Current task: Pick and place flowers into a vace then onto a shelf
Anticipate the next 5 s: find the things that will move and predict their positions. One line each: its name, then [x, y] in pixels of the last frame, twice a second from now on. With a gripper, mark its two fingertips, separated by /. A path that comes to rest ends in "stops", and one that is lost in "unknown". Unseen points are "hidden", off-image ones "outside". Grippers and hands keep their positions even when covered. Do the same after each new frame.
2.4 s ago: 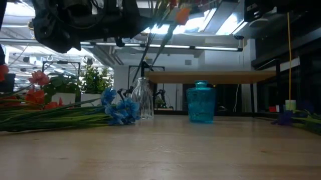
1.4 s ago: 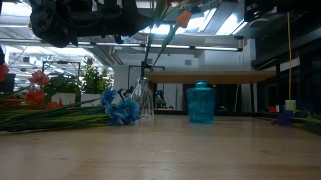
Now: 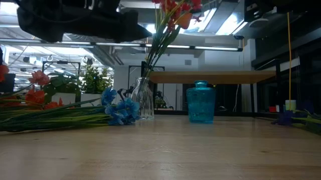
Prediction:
purple flower bunch: [303, 119] [303, 119] [303, 119] [303, 119] [303, 119] [303, 119] [303, 119] [303, 119] [304, 119] [305, 117] [302, 108]
robot's left gripper: [147, 34]/[151, 34] [139, 18]/[141, 18] [133, 26]/[133, 26] [127, 29]/[127, 29] [127, 32]/[127, 32] [127, 33]/[126, 33] [126, 36]/[126, 36] [130, 40]/[130, 40] stops
robot's right gripper: outside outside [241, 11]/[241, 12] [271, 31]/[271, 31] outside outside outside outside outside outside outside

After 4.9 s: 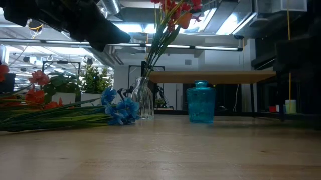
purple flower bunch: [306, 116] [286, 75] [281, 52] [277, 30] [268, 20] [252, 17] [237, 14] [222, 13] [210, 12] [198, 8] [178, 5]
robot's left gripper: [130, 40]/[130, 40] [131, 26]/[130, 25] [133, 21]/[131, 18] [129, 17]/[126, 13] [131, 2]/outside [138, 1]/outside outside outside outside outside outside
robot's right gripper: outside [302, 76]/[302, 76] [274, 44]/[274, 44] [266, 13]/[266, 13] [260, 2]/[260, 2] [242, 2]/[242, 2] outside outside outside outside outside

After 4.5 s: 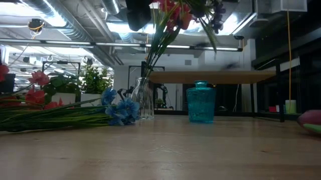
purple flower bunch: [198, 8] [178, 5] [158, 3] [130, 1] hidden hidden hidden hidden [143, 2] [141, 2] [140, 2]
robot's right gripper: outside outside outside outside outside outside outside outside [306, 11]/[306, 11] [298, 8]/[298, 8] [280, 6]/[280, 6]

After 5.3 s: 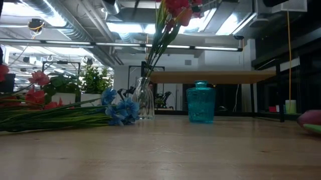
purple flower bunch: [139, 1] hidden hidden [138, 1] [137, 3] [129, 3] [135, 9] [140, 15] [145, 22] [144, 32] [143, 42]
robot's left gripper: outside outside outside outside outside outside outside [146, 18]/[146, 18] [153, 35]/[153, 35] [156, 44]/[156, 44] [155, 49]/[157, 47]
robot's right gripper: [271, 6]/[271, 6] [269, 12]/[269, 12] [271, 37]/[271, 37] [268, 33]/[268, 33] [272, 70]/[272, 70] [309, 65]/[309, 65] [273, 53]/[273, 53] [268, 74]/[268, 74] [267, 74]/[267, 74] [268, 75]/[268, 75] [270, 78]/[270, 78]

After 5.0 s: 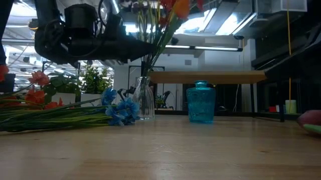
purple flower bunch: [143, 42] [138, 42] [133, 42] [131, 42] stops
robot's left gripper: [155, 49]/[157, 47] [147, 42]/[148, 40] [135, 45]/[136, 43] [127, 50]/[129, 49] [113, 41]/[113, 40] [98, 29]/[96, 26] [78, 21]/[73, 16] [72, 3]/outside [61, 18]/[51, 9] [59, 25]/[46, 13] [71, 31]/[61, 22]
robot's right gripper: [270, 78]/[270, 78] [271, 78]/[271, 78] [271, 79]/[271, 79] [271, 79]/[271, 79] [271, 80]/[271, 80] [271, 80]/[271, 80] [271, 80]/[271, 80] [271, 73]/[271, 73] [284, 47]/[284, 47] [299, 31]/[299, 32] outside

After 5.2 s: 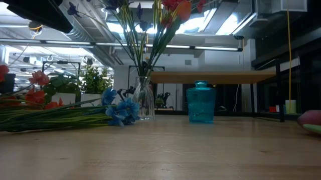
pink tulip: [312, 123] [312, 123] [312, 123] [312, 123] [312, 123] [312, 123] [307, 123] [294, 126] [284, 107] [280, 56] [276, 6]
robot's left gripper: [71, 30]/[61, 22] [75, 28]/[63, 23] [90, 23]/[82, 21] [97, 24]/[90, 23] [99, 22]/[92, 22] [100, 21]/[93, 21] [102, 18]/[96, 17] [100, 19]/[93, 17] outside outside outside
robot's right gripper: outside outside outside outside outside outside outside outside outside outside [289, 18]/[289, 18]

